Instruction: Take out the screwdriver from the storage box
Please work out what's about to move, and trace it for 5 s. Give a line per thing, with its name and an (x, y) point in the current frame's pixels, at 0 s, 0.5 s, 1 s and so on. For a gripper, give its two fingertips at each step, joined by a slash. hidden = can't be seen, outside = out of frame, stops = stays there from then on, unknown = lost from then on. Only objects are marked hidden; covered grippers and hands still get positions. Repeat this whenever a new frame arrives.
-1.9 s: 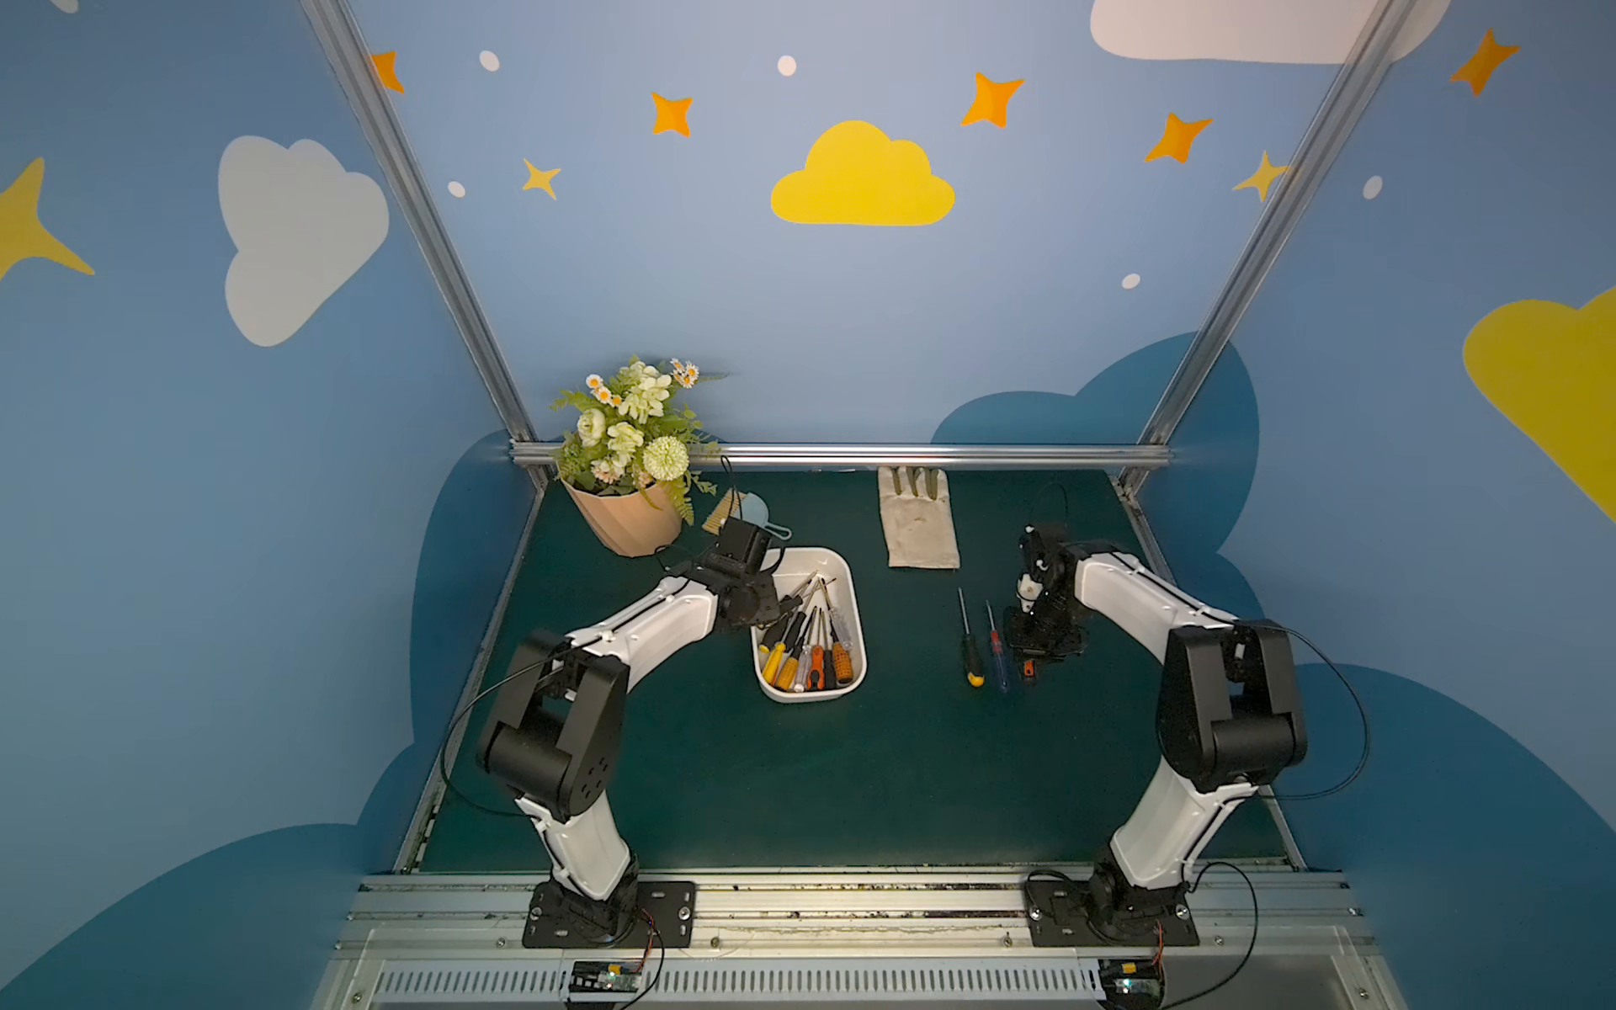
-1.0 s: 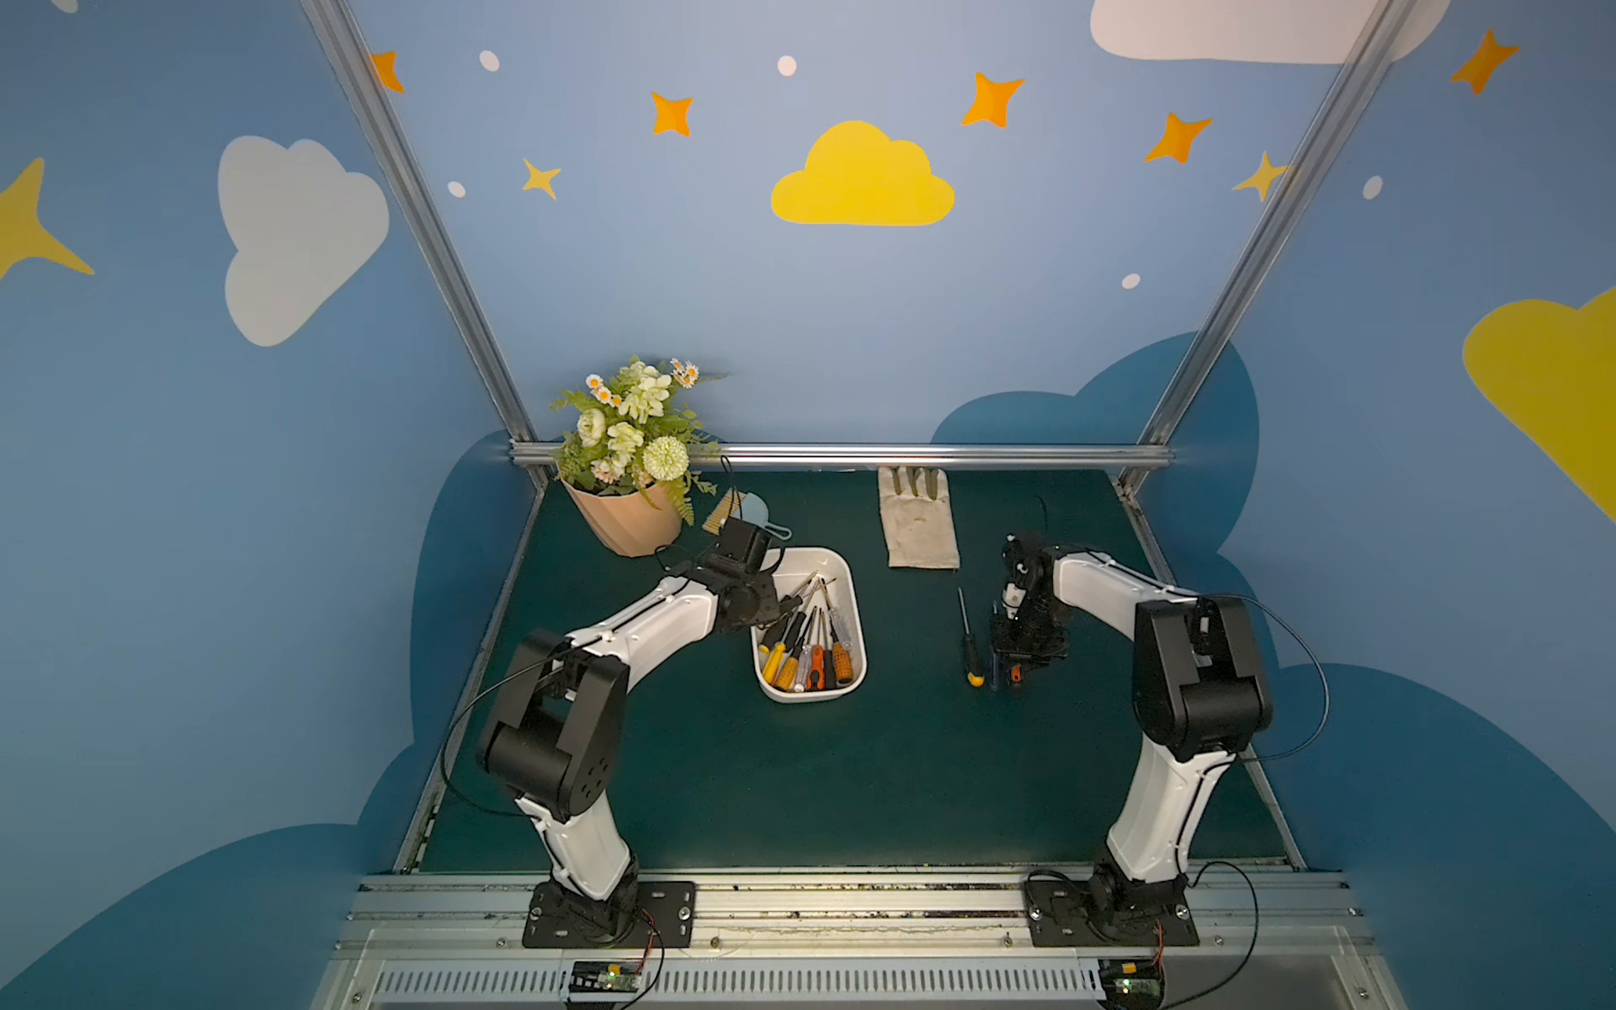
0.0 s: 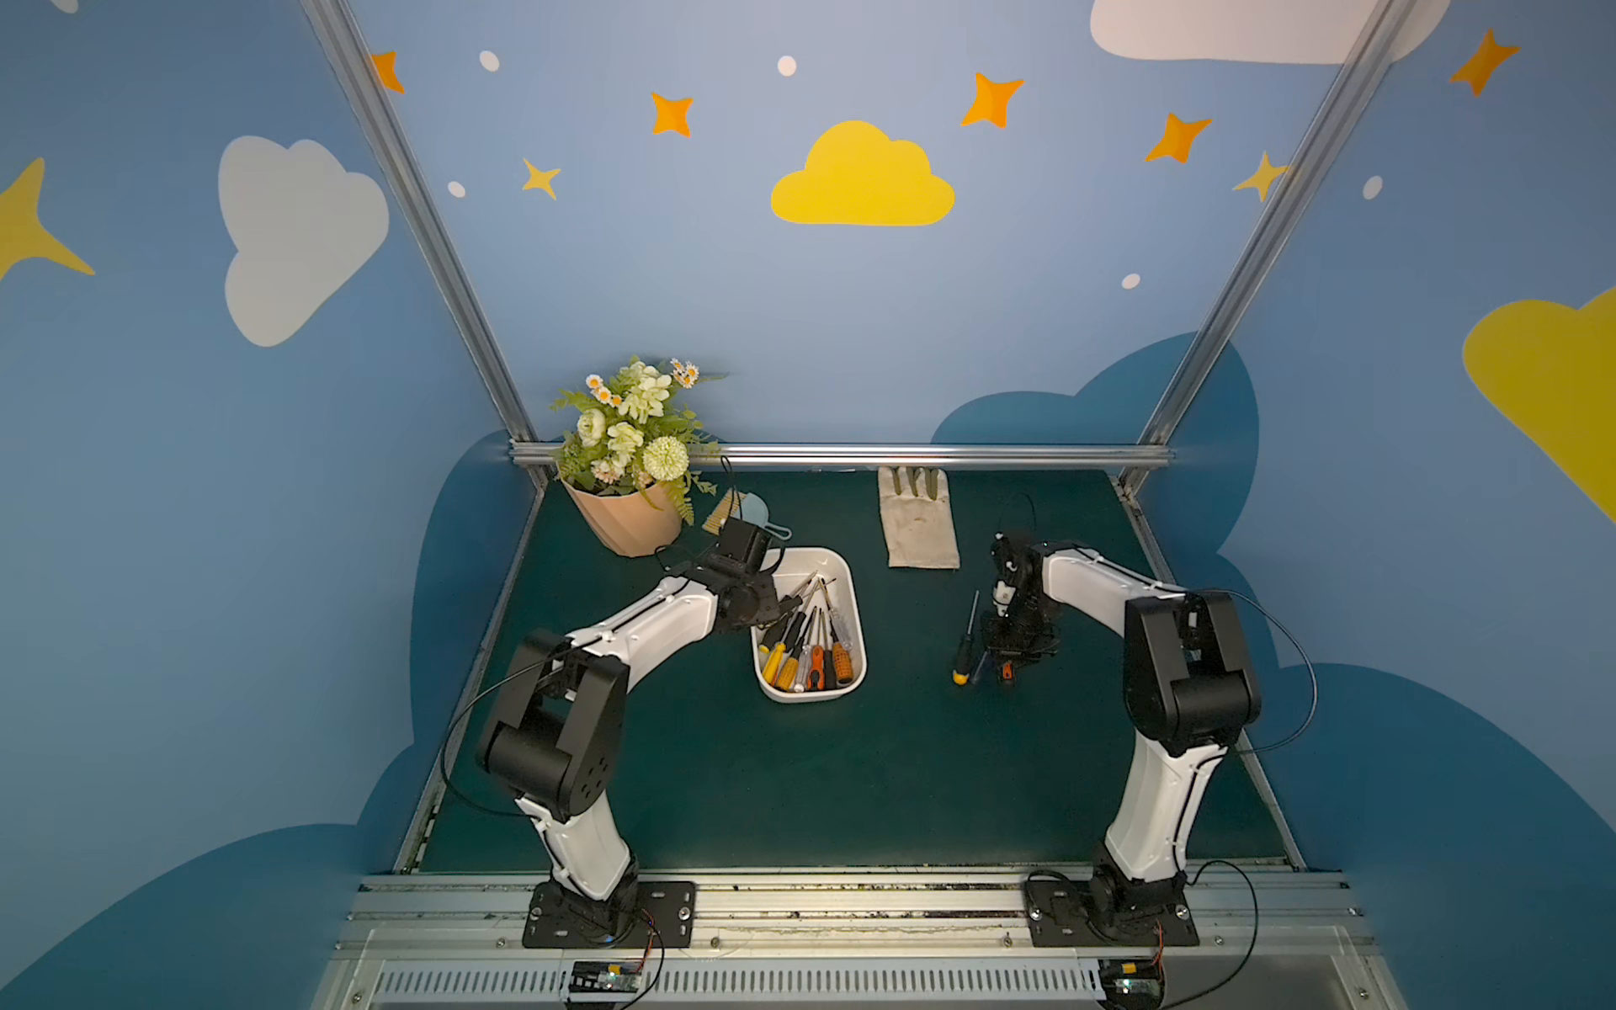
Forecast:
robot's right gripper: (997, 664)/(1010, 665) (998, 664)/(1013, 665) (996, 663)/(1014, 666) (999, 653)/(1018, 656) (988, 632)/(1009, 634) (873, 601)/(895, 596) (832, 655)/(855, 651) stops

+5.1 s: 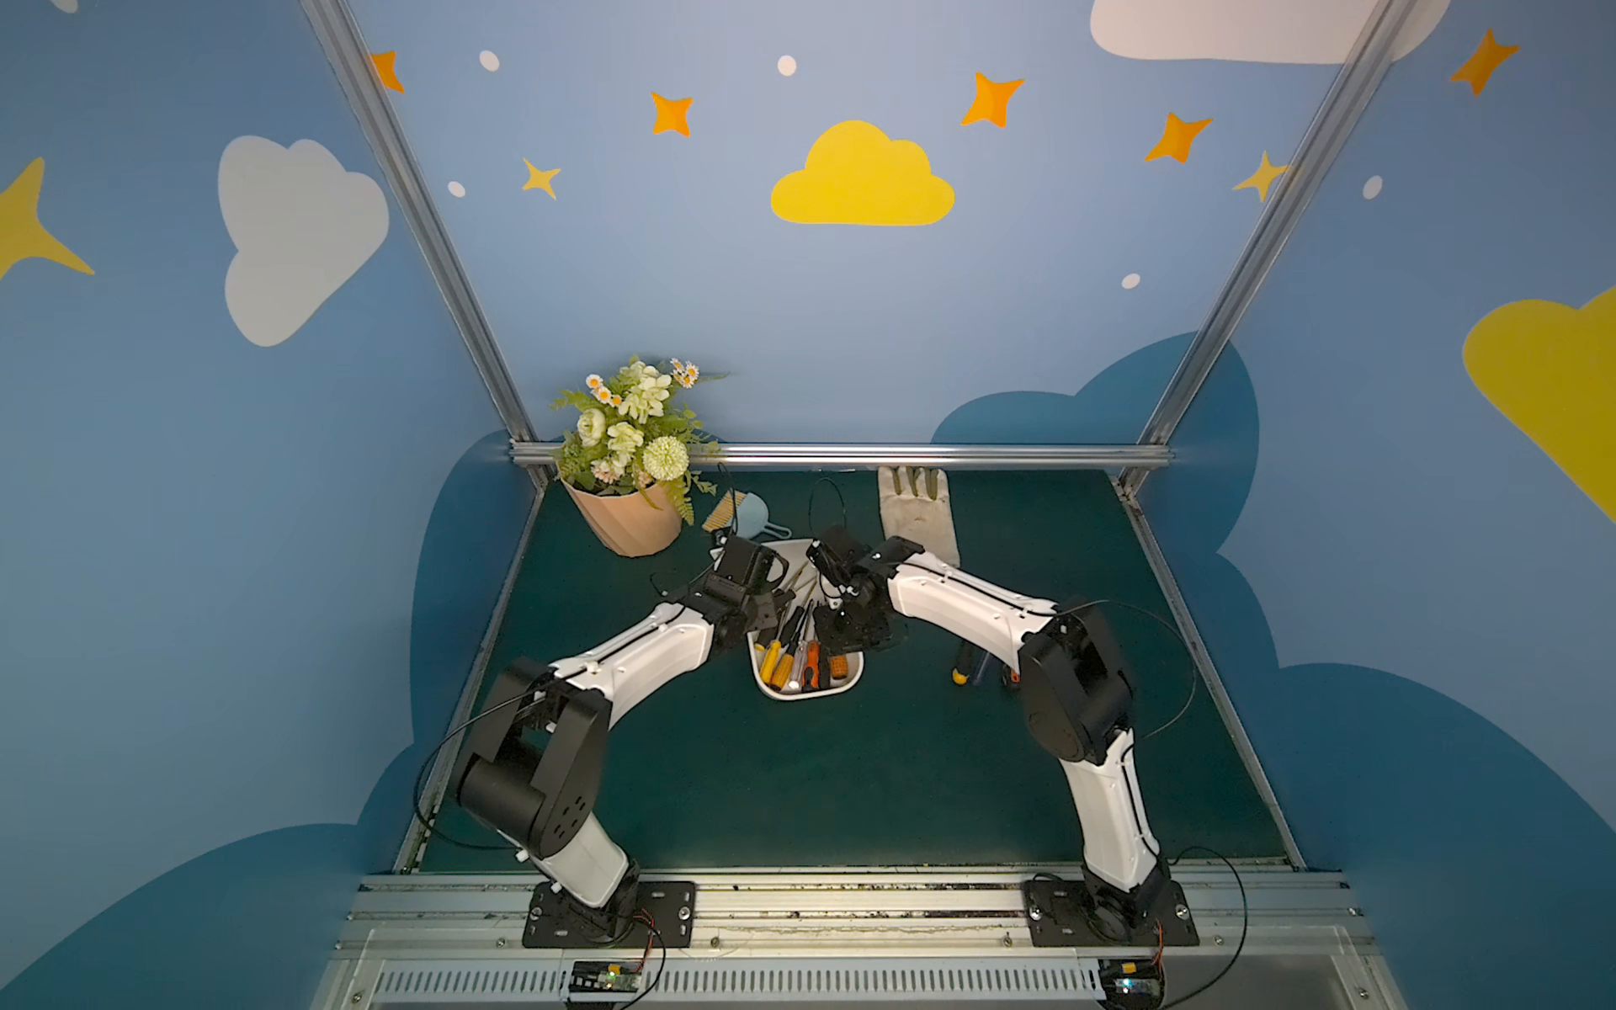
yellow screwdriver: (780, 644) (780, 644) (775, 646) (775, 646) (777, 649) (778, 649) (776, 650) (781, 653) (814, 634) (865, 615) (931, 629)
robot's right gripper: (826, 650)/(843, 647) (799, 653)/(818, 649) (799, 660)/(815, 658) (803, 659)/(809, 658) (806, 642)/(806, 642) (785, 645)/(803, 644) (769, 649)/(787, 651) (773, 648)/(778, 649) (794, 636)/(799, 636) (865, 598)/(870, 598) (933, 629)/(938, 629)

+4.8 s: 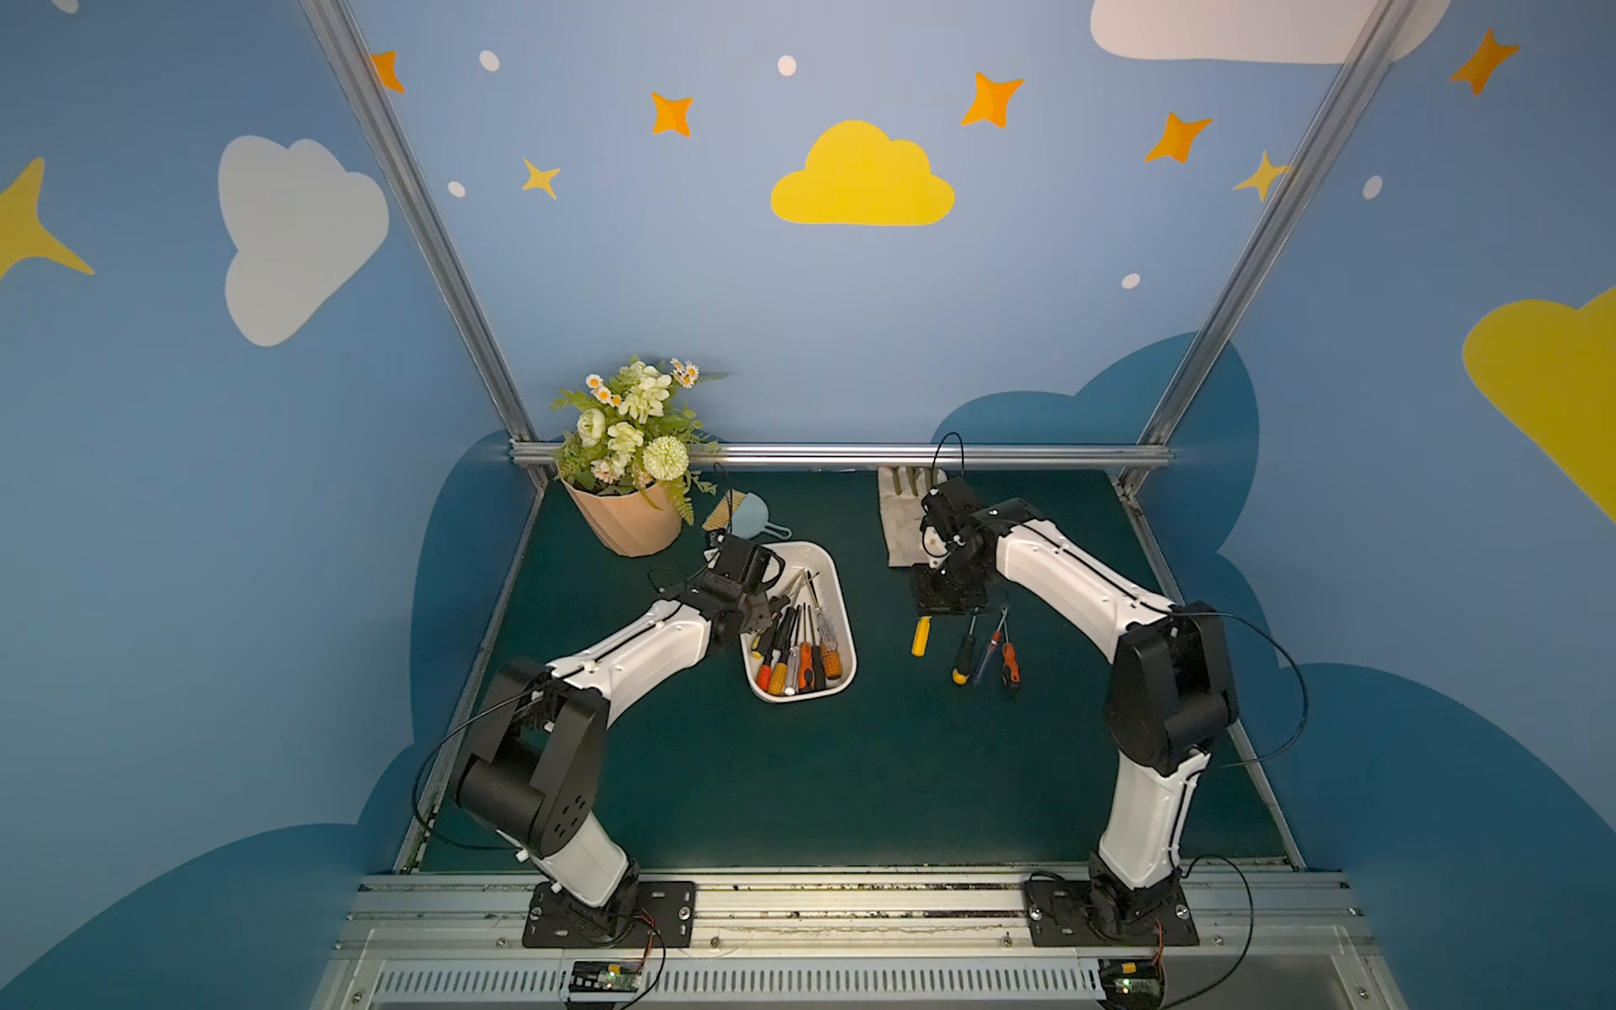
yellow screwdriver: (924, 621) (942, 641) stops
robot's right gripper: (920, 611)/(925, 611) (939, 637)/(944, 636) (948, 638)/(954, 637) (951, 642)/(957, 640) (947, 644)/(959, 641) (938, 616)/(958, 613) (875, 591)/(896, 589) (793, 600)/(813, 608) (779, 590)/(800, 603) (769, 595)/(789, 607) (771, 608)/(777, 612)

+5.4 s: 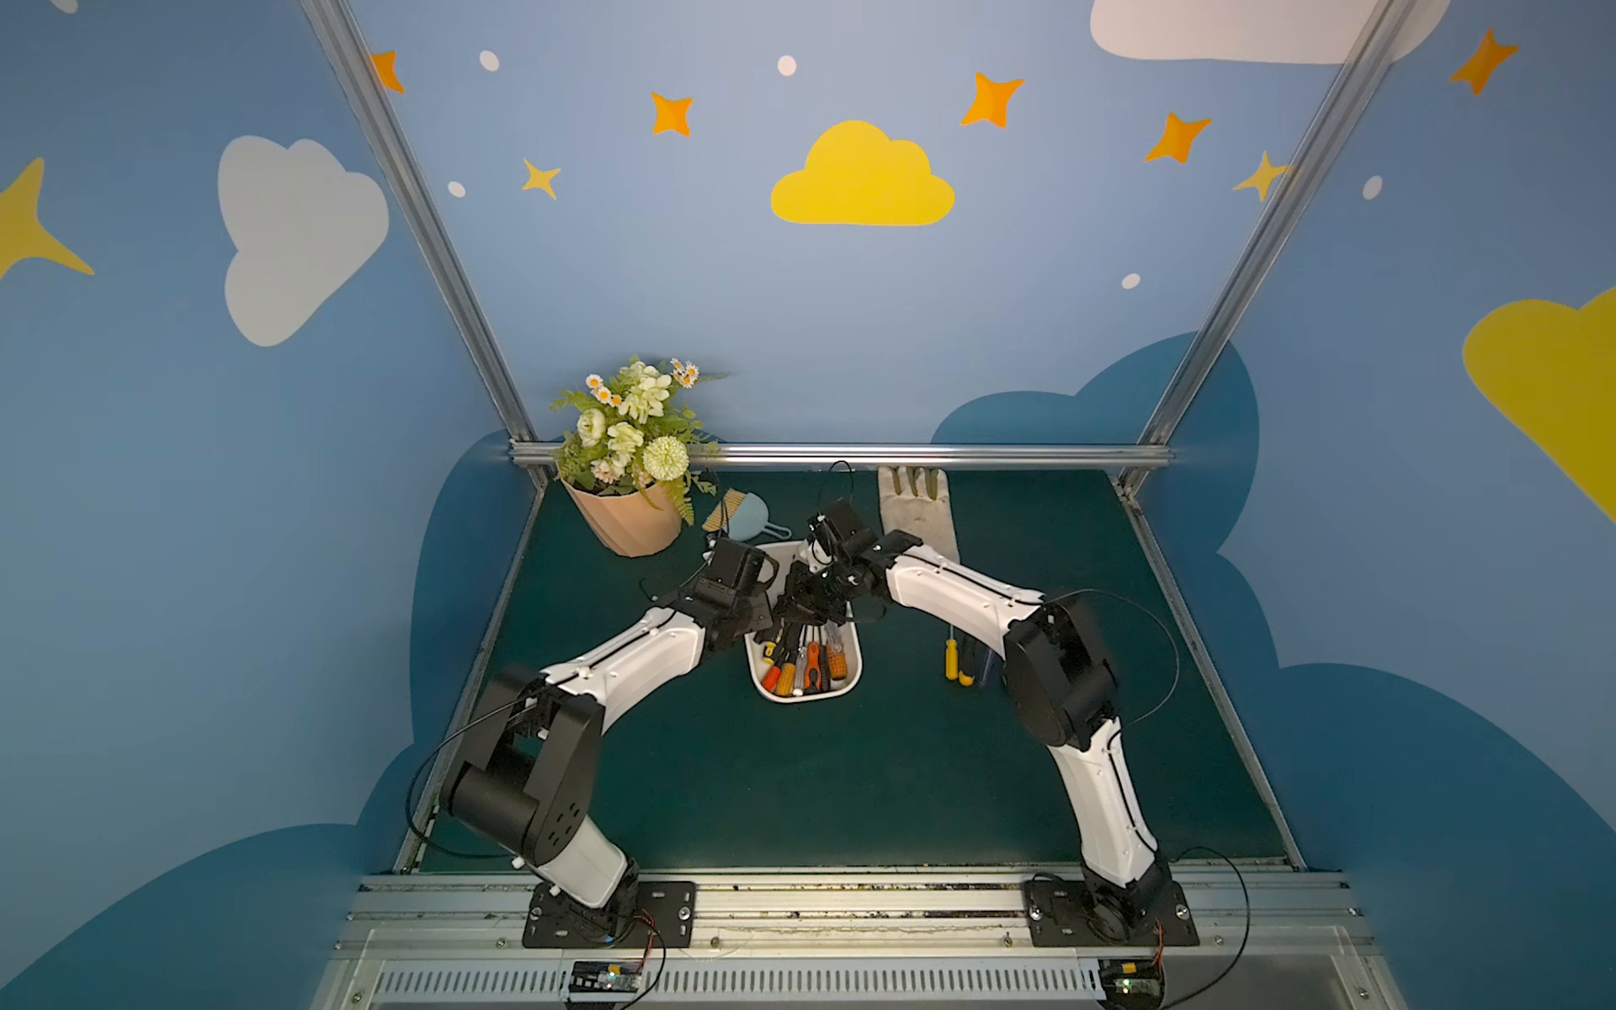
black and yellow striped screwdriver: (795, 621) (818, 591) (871, 573) (933, 623) (935, 634) stops
robot's right gripper: (776, 611)/(782, 614) (790, 599)/(796, 602) (865, 577)/(872, 579) (924, 632)/(931, 631) (922, 642)/(929, 641) (929, 646)/(937, 645) (931, 653)/(942, 652) (929, 653)/(942, 652) (928, 615)/(943, 615) (866, 595)/(879, 595) (804, 622)/(819, 624)

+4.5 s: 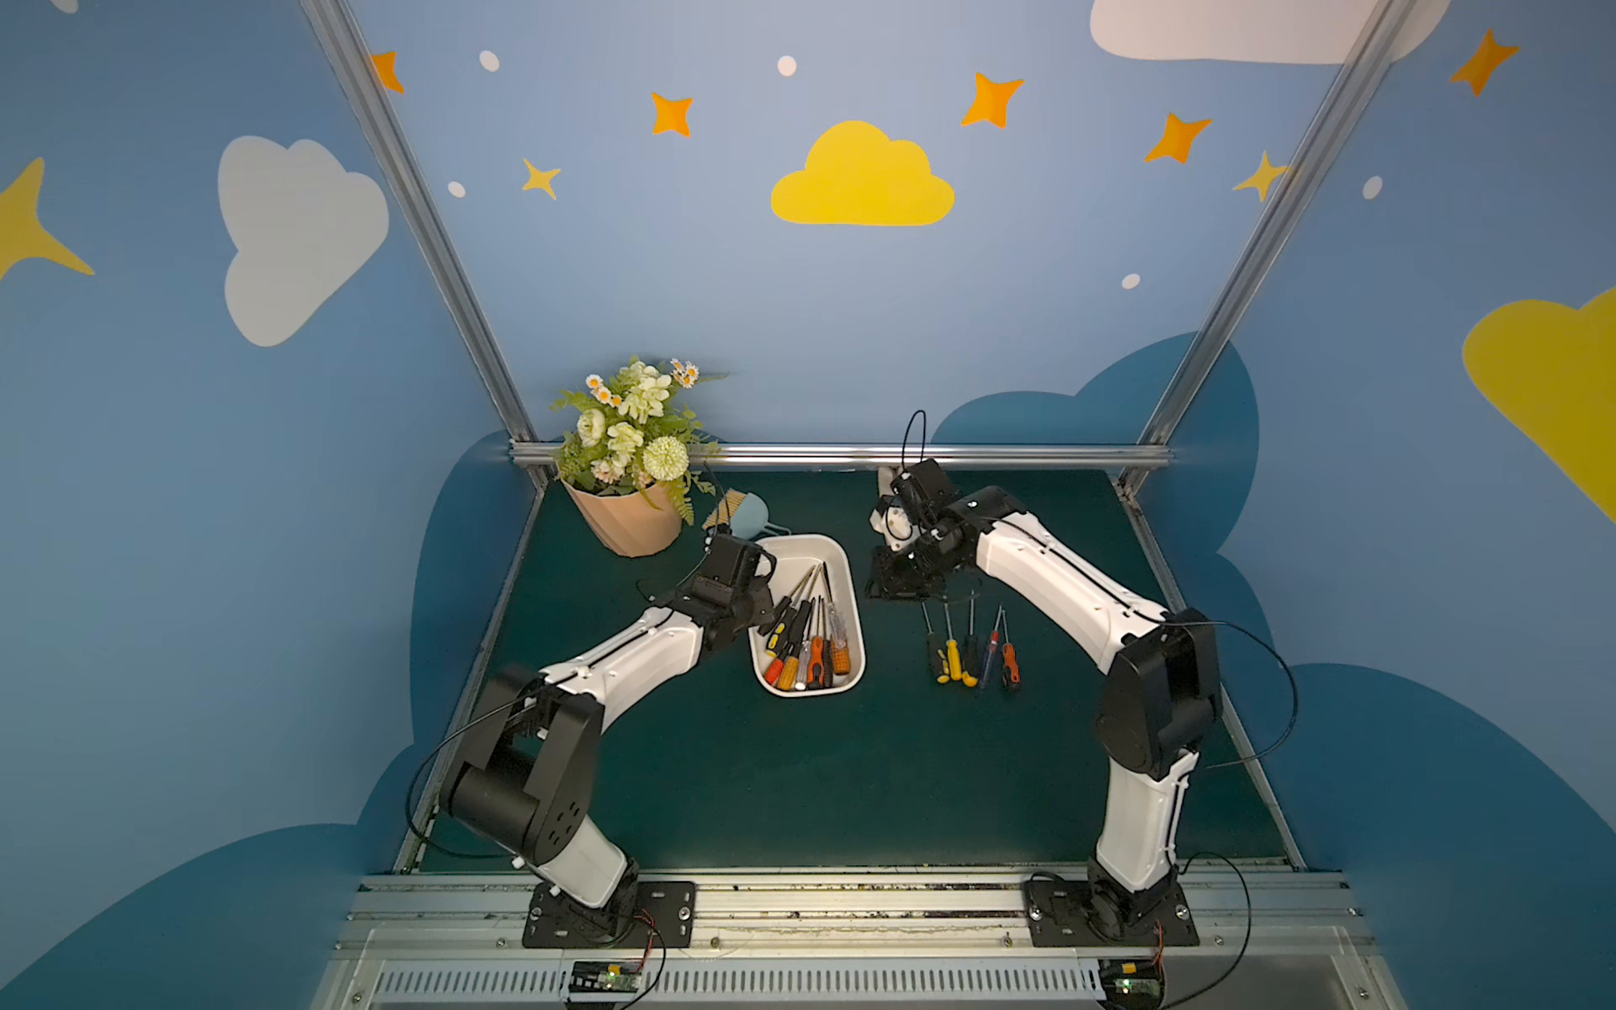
robot's right gripper: (866, 595)/(879, 595) (804, 622)/(819, 624) (777, 634)/(794, 637) (768, 638)/(785, 642) (766, 646)/(780, 649) (770, 648)/(773, 648) (763, 646)/(777, 648) (763, 639)/(783, 643) (763, 644)/(780, 649) (768, 648)/(780, 651) (772, 625)/(783, 627)

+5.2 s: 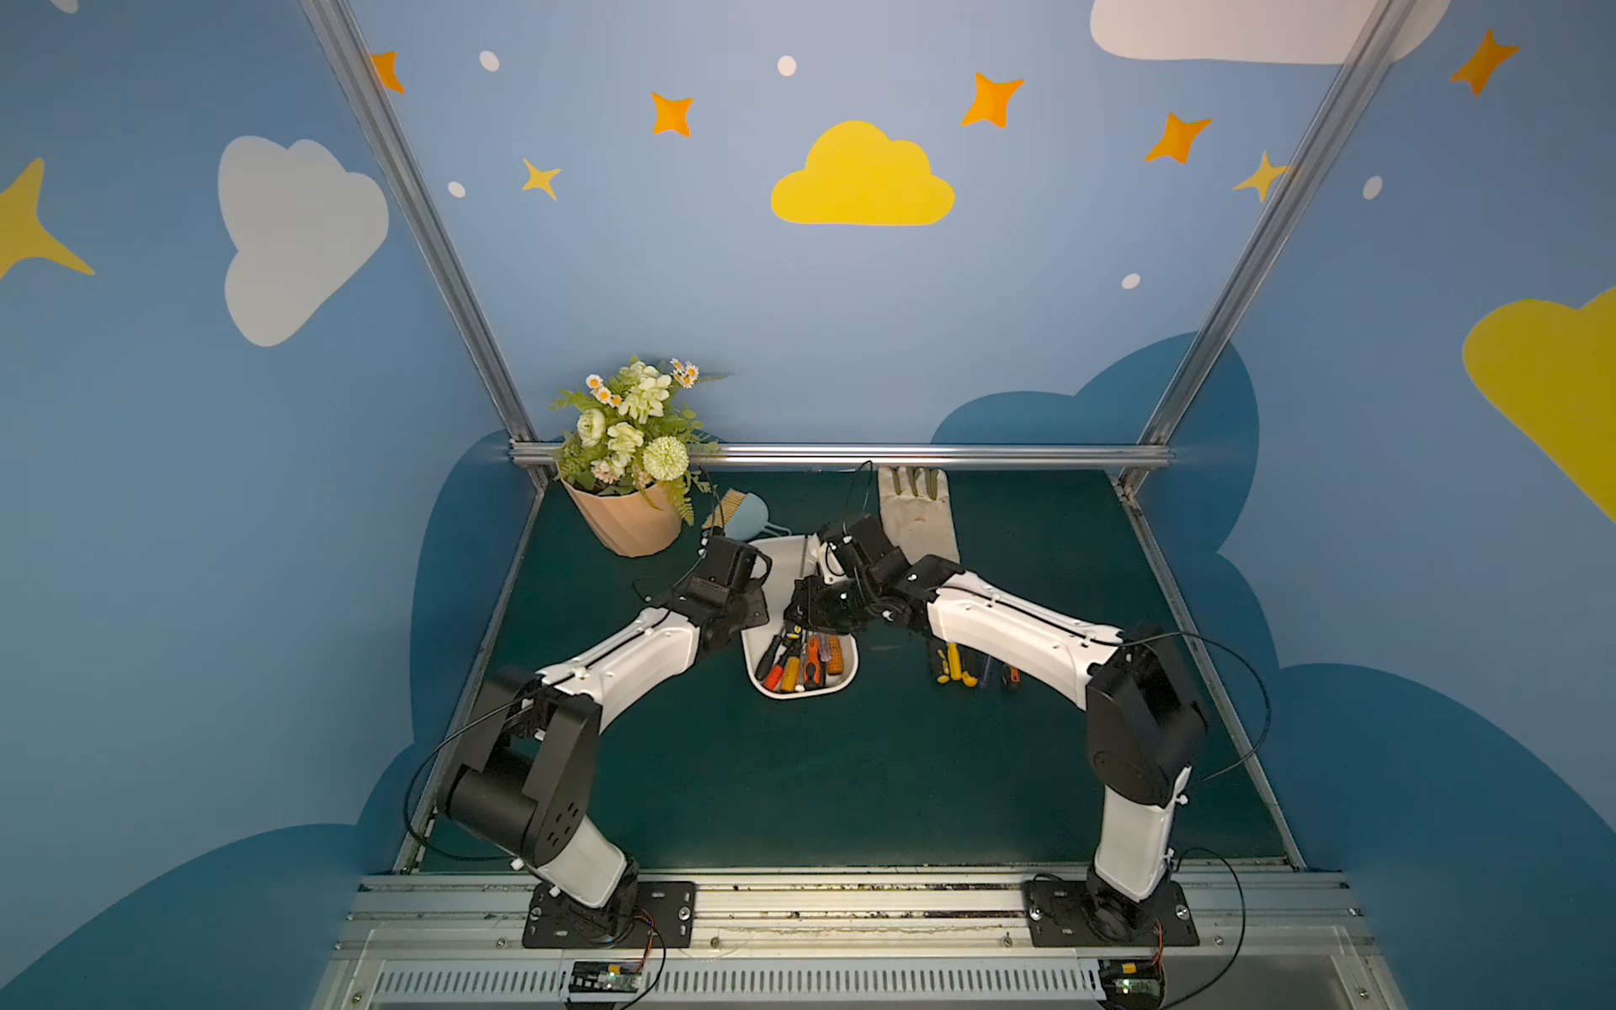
small black and yellow striped screwdriver: (798, 603) (879, 601) (906, 636) (914, 646) stops
robot's right gripper: (787, 613)/(799, 615) (867, 619)/(879, 619) (899, 655)/(912, 652) (911, 663)/(924, 658) (914, 669)/(926, 664) (913, 669)/(925, 664) (910, 668)/(927, 662) (905, 662)/(927, 654) (880, 602)/(906, 597) (817, 623)/(836, 618) (810, 647)/(825, 643)

